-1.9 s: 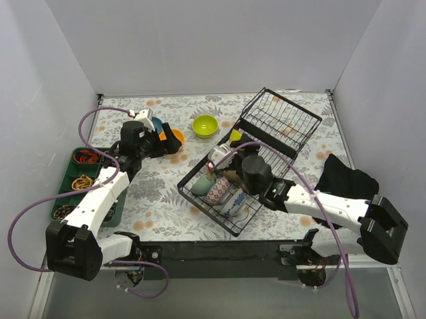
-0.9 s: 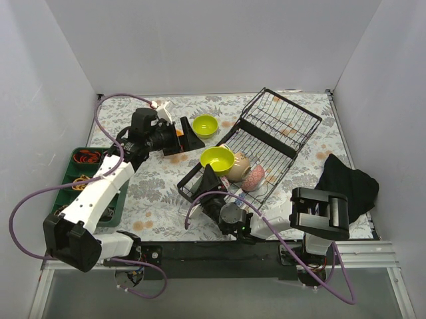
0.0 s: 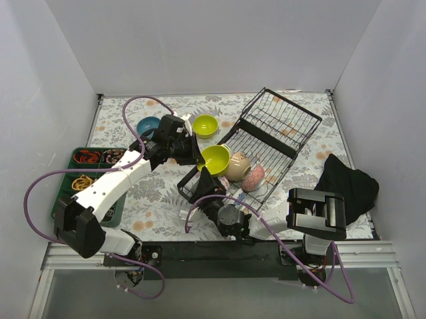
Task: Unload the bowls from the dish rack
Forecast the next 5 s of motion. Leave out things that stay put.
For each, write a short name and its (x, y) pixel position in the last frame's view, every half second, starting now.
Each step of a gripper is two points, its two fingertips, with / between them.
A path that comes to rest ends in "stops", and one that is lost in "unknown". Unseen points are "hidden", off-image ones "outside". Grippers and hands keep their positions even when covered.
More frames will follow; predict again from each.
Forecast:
lime green bowl: (214, 160) (209, 125) (209, 120) stops
black wire dish rack: (250, 161) (250, 161) (250, 161) (250, 161) (250, 161) (250, 161) (250, 161) (250, 161) (252, 159) (257, 154) (270, 141)
blue and white floral bowl: (233, 203) (233, 203) (233, 203) (233, 203) (233, 203) (233, 203) (233, 203) (233, 203) (236, 200) (242, 194) (257, 181)
pink bowl with black floral interior: (253, 178) (253, 178) (253, 178) (253, 178) (253, 178) (253, 178) (253, 178) (253, 178) (255, 176) (261, 171) (275, 157)
red diamond bowl with blue interior: (218, 191) hidden hidden (218, 191) (218, 191) (218, 191) (218, 191) (218, 191) (221, 188) (227, 183) (242, 169)
black and white striped bowl: (221, 157) (221, 157) (221, 157) (221, 157) (221, 157) (221, 157) (221, 157) (221, 157) (223, 155) (229, 150) (243, 138)
tan bowl: (237, 167) (237, 167) (237, 167) (237, 167) (237, 167) (237, 167) (237, 167) (237, 167) (239, 165) (245, 160) (259, 147)
mint green bowl: (203, 184) (203, 184) (203, 184) (203, 184) (203, 184) (203, 184) (203, 184) (203, 184) (206, 182) (211, 176) (227, 163)
robot's left gripper: (202, 161)/(204, 161) (194, 125)/(196, 125) (192, 112)/(194, 112) (196, 117)/(199, 117) (191, 122)/(202, 121) (173, 103)/(197, 100) (163, 160)/(185, 160) (167, 171)/(188, 171) (166, 170)/(187, 170) (159, 166)/(181, 165) (157, 167)/(179, 165)
robot's right gripper: (210, 172)/(202, 167) (225, 171)/(222, 161) (249, 158)/(267, 144) (258, 165)/(282, 153) (258, 170)/(281, 159) (261, 175)/(284, 168) (271, 164)/(294, 162) (260, 149)/(278, 149) (251, 138)/(267, 139) (255, 136)/(273, 134) (271, 123)/(290, 120)

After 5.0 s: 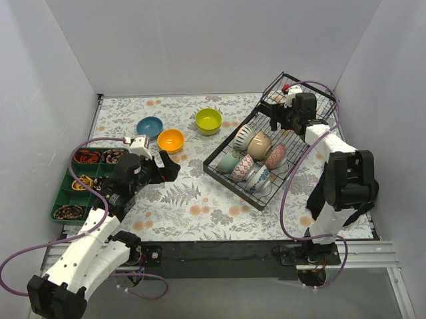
blue and white floral bowl: (258, 179) (258, 179) (258, 179) (258, 179) (258, 179) (258, 179) (258, 179) (258, 179) (258, 179) (258, 178) (259, 171)
robot's left gripper: (157, 167)/(179, 165) (162, 168)/(183, 167) (185, 165)/(208, 169) (207, 169)/(231, 176) (188, 146)/(213, 149) (174, 146)/(199, 148) (171, 144)/(196, 146) (170, 144)/(196, 146) (170, 144)/(196, 146) (171, 144)/(196, 146) (183, 150)/(206, 154)
robot's right gripper: (271, 123)/(290, 119) (281, 122)/(302, 121) (290, 151)/(311, 154) (285, 156)/(305, 161) (261, 171)/(280, 176) (253, 178)/(272, 187) (251, 176)/(267, 187) (250, 176)/(264, 186) (249, 176)/(264, 184) (253, 177)/(270, 184) (257, 170)/(272, 176)

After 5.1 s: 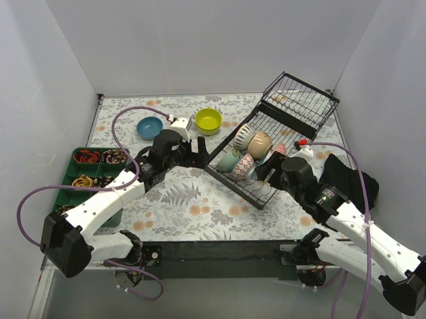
blue and white floral bowl: (259, 169) (254, 162) (248, 163) (241, 164) (225, 163) (189, 159) (178, 166) (176, 169) stops
robot's left gripper: (186, 151)/(209, 155) (205, 158)/(224, 157) (224, 165)/(238, 161) (229, 166)/(230, 166) (215, 163)/(216, 162) (174, 160)/(176, 160) (163, 174)/(165, 173) (159, 173)/(170, 167) (144, 150)/(168, 142) (138, 153)/(162, 149) (141, 153)/(165, 150)
robot's right gripper: (256, 168)/(272, 174) (249, 164)/(262, 166) (239, 168)/(249, 167) (237, 172)/(247, 171) (240, 173)/(251, 171) (245, 173)/(258, 172) (248, 176)/(263, 176) (253, 173)/(272, 174) (260, 159)/(283, 161) (275, 154)/(296, 161) (269, 151)/(288, 159)

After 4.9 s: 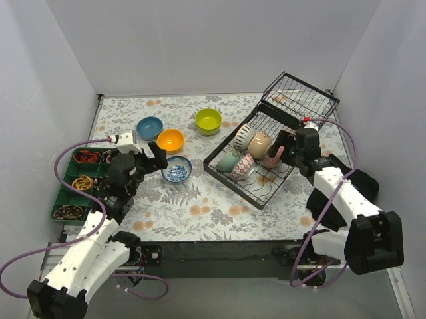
pink bowl with black floral interior: (276, 156) (276, 156) (277, 156) (281, 154) (277, 144) (262, 149) (253, 153) (249, 158) (232, 159) (202, 159) (182, 164)
robot's left gripper: (140, 153)/(164, 149) (142, 154)/(166, 150) (143, 154)/(167, 151) (146, 155)/(169, 152) (167, 158)/(188, 157) (195, 161)/(212, 159) (223, 164)/(238, 159) (239, 162)/(243, 160) (234, 163)/(235, 163) (187, 160)/(188, 160) (167, 167)/(169, 167)
robot's right gripper: (270, 150)/(289, 158) (268, 155)/(283, 162) (270, 155)/(284, 162) (275, 153)/(290, 159) (272, 148)/(287, 152) (260, 157)/(270, 158) (257, 162)/(263, 158) (254, 169)/(258, 164) (250, 172)/(254, 168) (251, 174)/(261, 170) (254, 174)/(267, 171)

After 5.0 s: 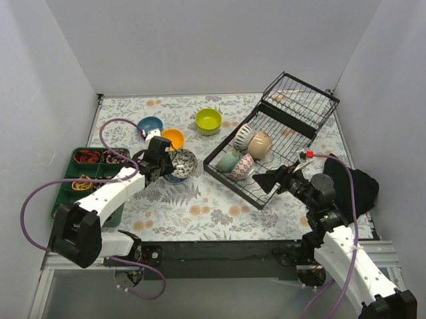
robot's left gripper: (168, 167)/(169, 166) (165, 169)/(167, 168) (158, 169)/(171, 165) (160, 163)/(167, 161) (160, 165)/(166, 162) (161, 165)/(167, 162) (158, 167)/(168, 162) (141, 157)/(162, 149) (140, 159)/(161, 152) stops
robot's right gripper: (254, 174)/(266, 171) (255, 175)/(270, 172) (256, 174)/(271, 172) (248, 174)/(265, 173) (244, 177)/(262, 176) (243, 176)/(261, 175) (239, 170)/(259, 171) (236, 168)/(255, 172) (231, 169)/(249, 175) (231, 166)/(250, 173) (235, 164)/(251, 172)

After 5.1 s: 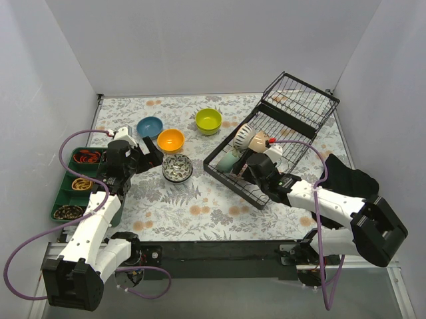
red diamond bowl with blue interior: (243, 167) (243, 167) (246, 166) (245, 164) (236, 163) (225, 166) (222, 166) (217, 167) (197, 163) (179, 161) (177, 165)
robot's left gripper: (141, 161)/(162, 153) (142, 161)/(163, 153) (144, 161)/(165, 154) (153, 162)/(172, 156) (183, 165)/(200, 161) (202, 167)/(217, 162) (211, 169)/(218, 166) (213, 169)/(214, 169) (185, 162)/(187, 161) (161, 161)/(163, 161) (162, 165)/(167, 164)
robot's right gripper: (235, 164)/(251, 172) (235, 165)/(250, 172) (238, 164)/(254, 170) (243, 164)/(257, 170) (233, 163)/(245, 164) (227, 171)/(235, 167) (227, 172)/(233, 168) (229, 173)/(235, 170) (238, 170)/(250, 167) (240, 172)/(254, 170) (239, 173)/(253, 171)

